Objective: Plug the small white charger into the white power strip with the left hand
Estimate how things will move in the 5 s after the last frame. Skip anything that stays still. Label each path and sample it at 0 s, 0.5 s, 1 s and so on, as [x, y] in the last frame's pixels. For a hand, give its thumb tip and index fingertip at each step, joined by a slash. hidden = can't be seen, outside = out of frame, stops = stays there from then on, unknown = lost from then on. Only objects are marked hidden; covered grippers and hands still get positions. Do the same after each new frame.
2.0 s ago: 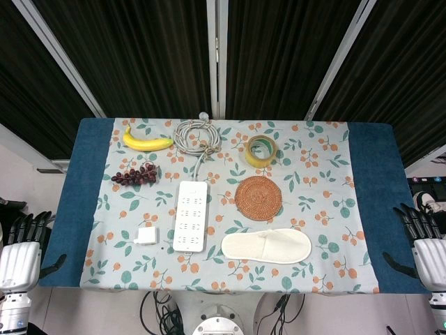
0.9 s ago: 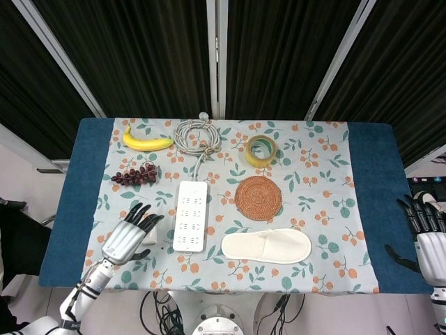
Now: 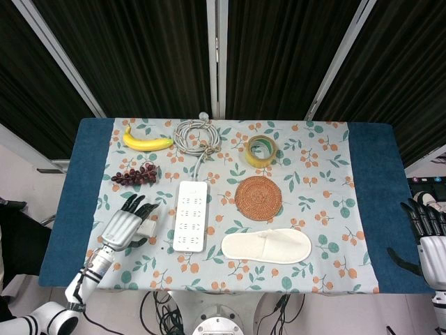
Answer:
small white charger: [146, 228] [146, 228] [148, 227] [150, 223] [150, 223] [153, 221] [158, 215] [159, 209] [156, 210] [147, 210] [141, 208]
left robot hand: [146, 239]/[158, 204] [139, 251]/[149, 221] [144, 248]/[154, 219] [148, 241]/[158, 214] [151, 233]/[159, 215] [155, 229]/[162, 214] [162, 221]/[165, 209] [162, 214]/[163, 204] [157, 215]/[158, 205] [148, 214]/[148, 205] [140, 214]/[143, 201]

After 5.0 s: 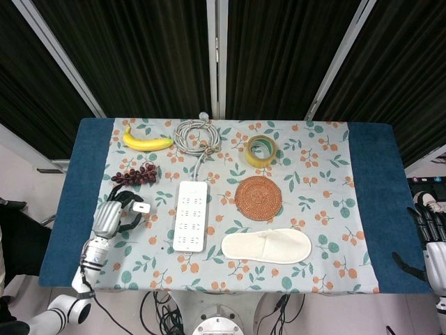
small white charger: [141, 208] [141, 208] [141, 208] [141, 208] [142, 207] [152, 201] [183, 193] [194, 193] [191, 195] stops
left robot hand: [140, 214]/[143, 201] [137, 215]/[141, 194] [139, 216]/[144, 195] [141, 214]/[145, 198] [142, 213]/[145, 199] [151, 207]/[154, 194] [183, 200]/[185, 186] [194, 200]/[196, 187] [191, 202]/[192, 188] stops

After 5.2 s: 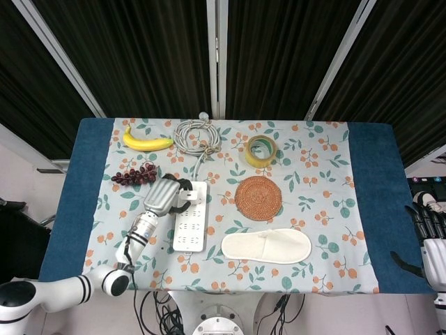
left robot hand: [190, 202]/[191, 190] [189, 202]/[191, 190] [188, 203]/[190, 190] [187, 204]/[189, 191] [187, 205]/[190, 191] [188, 202]/[194, 190] [197, 196]/[203, 187] [203, 198]/[212, 185] [198, 207]/[211, 186] [197, 208]/[210, 187] [195, 209]/[208, 188]
right robot hand: [390, 251]/[405, 206] [391, 252]/[405, 206] [391, 252]/[406, 206] [392, 253]/[408, 207] [394, 253]/[410, 208] [394, 254]/[411, 208] [398, 253]/[416, 214] [401, 253]/[420, 216] [399, 253]/[417, 207] stops

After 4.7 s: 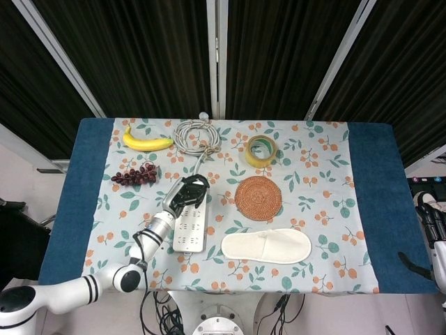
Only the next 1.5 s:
left robot hand: [196, 208]/[209, 187] [194, 209]/[207, 189] [193, 207]/[206, 189] [187, 190]/[194, 177]

